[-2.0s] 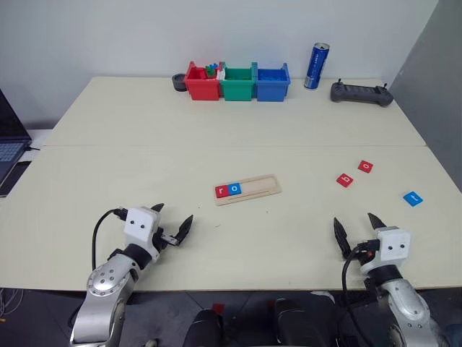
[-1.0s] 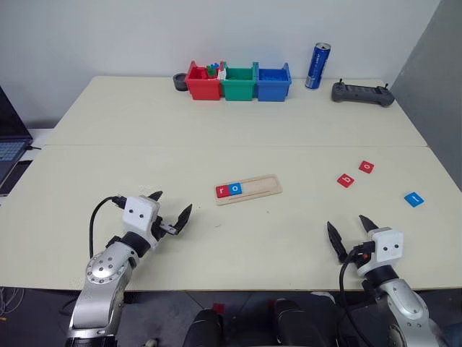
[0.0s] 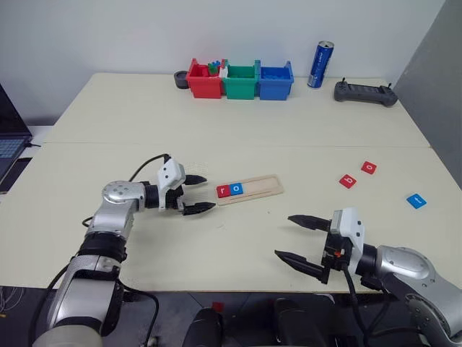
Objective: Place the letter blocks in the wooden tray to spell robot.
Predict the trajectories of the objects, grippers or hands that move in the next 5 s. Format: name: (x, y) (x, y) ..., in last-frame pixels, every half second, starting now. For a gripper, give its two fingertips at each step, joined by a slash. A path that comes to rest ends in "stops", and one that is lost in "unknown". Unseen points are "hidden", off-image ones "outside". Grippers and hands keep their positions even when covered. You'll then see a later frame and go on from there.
wooden tray: (248, 189) (249, 189) (250, 189) (254, 195) (264, 210) (274, 224) (279, 233) (281, 231) (280, 237) stops
red letter r block: (222, 191) (223, 191) (224, 190) (228, 195) (237, 206) (246, 217) (250, 225) (252, 225) (251, 229) stops
blue letter o block: (235, 189) (236, 188) (236, 188) (241, 193) (250, 206) (260, 219) (264, 227) (266, 227) (266, 231) stops
left gripper: (207, 180)/(216, 205) (213, 179)/(221, 204) (219, 179)/(226, 204) (227, 185)/(231, 209) (237, 196)/(239, 221) (247, 206)/(247, 234) (251, 213)/(250, 242) (252, 214)/(253, 242) (251, 216)/(251, 244) (243, 206)/(245, 236) (227, 198)/(233, 230)
right gripper: (274, 251)/(287, 218) (272, 254)/(285, 220) (269, 257)/(282, 222) (277, 260)/(290, 224) (300, 265)/(312, 229) (323, 269)/(335, 233) (333, 268)/(344, 232) (333, 266)/(343, 230) (332, 266)/(342, 230) (333, 249)/(346, 217) (330, 194)/(353, 180)

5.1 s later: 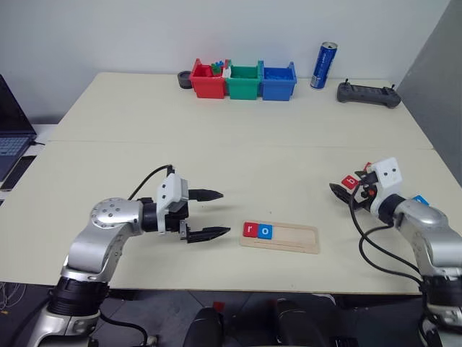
red letter b block: (350, 182) (349, 181) (354, 187) (358, 208) (352, 228) (352, 230) (352, 232) (352, 232) (339, 225) (287, 231) (284, 229)
left gripper: (224, 196)/(231, 228) (225, 192)/(232, 227) (229, 187)/(236, 222) (234, 193)/(240, 230) (240, 197)/(245, 235) (239, 198)/(246, 235) (239, 199)/(246, 236) (233, 204)/(240, 240) (211, 213)/(215, 248) (207, 214)/(209, 249) (204, 220)/(206, 256)
right gripper: (329, 184)/(354, 172) (333, 187)/(356, 176) (345, 189)/(361, 182) (351, 212)/(366, 206) (344, 233)/(359, 225) (344, 236)/(358, 219) (344, 239)/(357, 214) (346, 242)/(353, 217) (336, 233)/(340, 218) (286, 239)/(289, 223) (282, 237)/(284, 221)

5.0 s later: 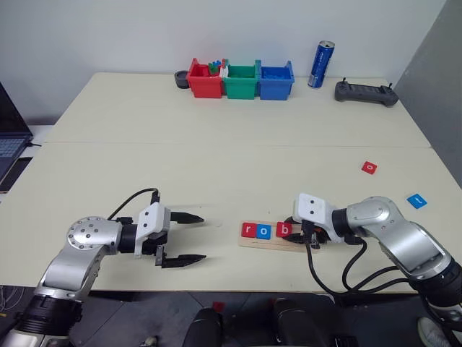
left gripper: (204, 220)/(206, 256) (205, 221)/(207, 257) (207, 220)/(209, 256) (208, 219)/(211, 256) (209, 219)/(212, 256) (209, 221)/(212, 257) (209, 221)/(211, 258) (211, 219)/(214, 255) stops
right gripper: (282, 237)/(284, 221) (281, 239)/(283, 222) (279, 239)/(281, 222) (277, 239)/(279, 222) (275, 239)/(276, 221) (279, 236)/(280, 220) (283, 232)/(284, 216) (287, 224)/(288, 214) (292, 216)/(292, 212) (292, 220)/(292, 217) (294, 228)/(294, 225)

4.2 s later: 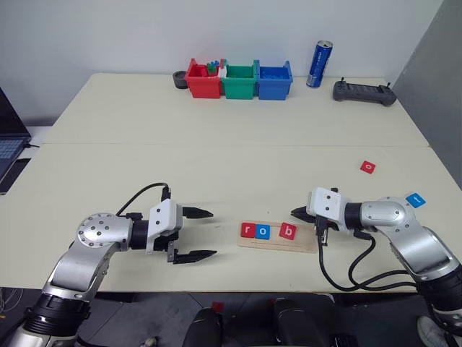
red letter b block: (288, 231) (286, 233) (285, 235) (284, 237) (284, 235) (282, 235) (275, 234) (275, 234) (273, 234) stops
red letter o block: (367, 167) (367, 167) (367, 167) (367, 167) (367, 167) (367, 167) (367, 167) (367, 167) (365, 166) (365, 164) (354, 196)
right gripper: (291, 215)/(291, 212) (293, 223)/(293, 220) (295, 231)/(295, 228) (297, 239)/(297, 237) (296, 233)/(296, 231) (290, 233)/(290, 230) (281, 231)/(281, 228) (312, 186)/(318, 171) (350, 160)/(377, 159) (356, 165)/(373, 163) (345, 196)/(362, 194)

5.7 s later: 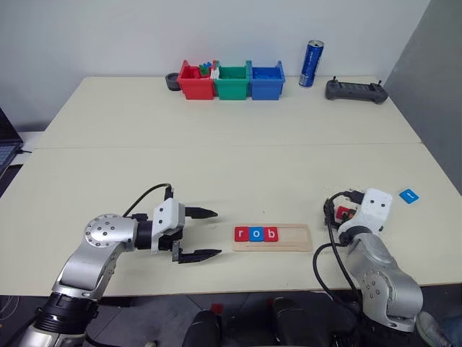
red letter o block: (345, 213) (345, 213) (346, 215) (348, 214) (338, 232) (337, 234) (336, 235) (336, 235) (332, 236) (305, 231) (294, 230)
right gripper: (327, 208)/(359, 205) (335, 217)/(359, 203) (337, 223)/(353, 202) (341, 219)/(352, 208) (332, 236)/(346, 228) (332, 227)/(351, 213) (334, 240)/(345, 210) (332, 255)/(336, 224) (331, 244)/(333, 228) (303, 239)/(305, 222) (293, 238)/(293, 222)

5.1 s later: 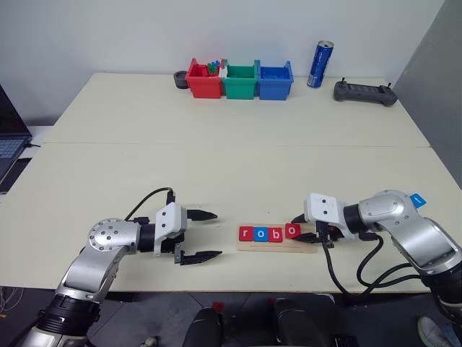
right gripper: (292, 239)/(291, 222) (291, 236)/(290, 221) (289, 230)/(289, 222) (288, 225)/(288, 223) (302, 235)/(302, 233) (300, 236)/(301, 233) (299, 236)/(299, 234) (332, 215)/(340, 202) (387, 199)/(417, 188) (395, 198)/(418, 191) (407, 202)/(421, 197)

